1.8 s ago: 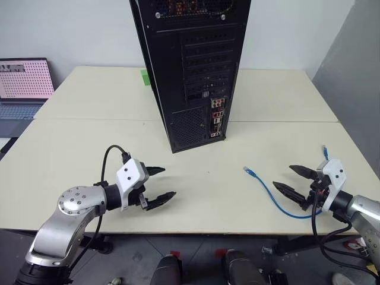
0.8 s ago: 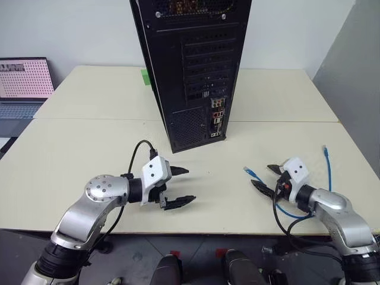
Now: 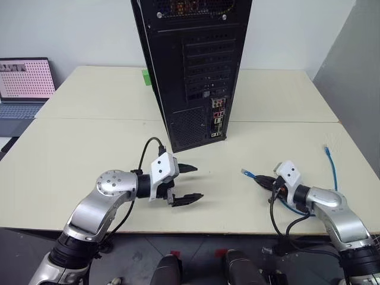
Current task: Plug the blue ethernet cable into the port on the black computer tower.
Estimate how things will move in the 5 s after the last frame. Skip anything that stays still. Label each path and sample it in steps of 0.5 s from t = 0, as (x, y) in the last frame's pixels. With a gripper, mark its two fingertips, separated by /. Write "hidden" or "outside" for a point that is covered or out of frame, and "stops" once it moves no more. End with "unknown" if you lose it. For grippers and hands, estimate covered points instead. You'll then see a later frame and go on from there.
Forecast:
blue ethernet cable: (299, 193) (286, 190) (279, 188) (278, 188) (278, 189) (280, 190) (280, 189) (279, 189) (278, 182) (274, 170) (271, 165)
left gripper: (198, 169)/(204, 195) (205, 173)/(208, 199) (210, 178)/(211, 197) (210, 182)/(211, 191) (213, 181)/(212, 187) (217, 177)/(215, 184) (218, 173)/(215, 180) (216, 170)/(214, 178) (203, 160)/(211, 171) (186, 143)/(208, 150) (182, 136)/(206, 144)
right gripper: (254, 179)/(256, 176) (233, 186)/(234, 182) (223, 187)/(223, 183) (220, 186)/(220, 183) (227, 189)/(229, 177) (224, 190)/(228, 176) (219, 186)/(223, 177) (219, 181)/(222, 176) (222, 164)/(225, 160) (226, 135)/(229, 132) (224, 126)/(228, 124)

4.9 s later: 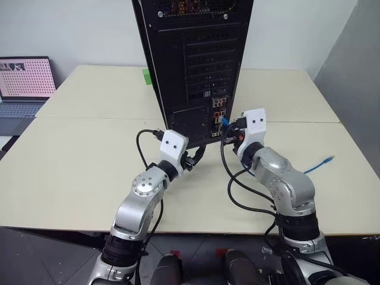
blue ethernet cable: (272, 166) (269, 164) (268, 163) (269, 163) (268, 163) (266, 163) (265, 164) (266, 164) (266, 164) (265, 163) (263, 162)
right gripper: (225, 126)/(229, 124) (221, 124)/(224, 122) (220, 123)/(224, 121) (221, 123)/(225, 121) (221, 123)/(224, 120) (218, 123)/(222, 121) (217, 125)/(220, 122) (218, 125)/(222, 123) (218, 124)/(222, 121) (217, 122)/(220, 120) (213, 121)/(218, 118)

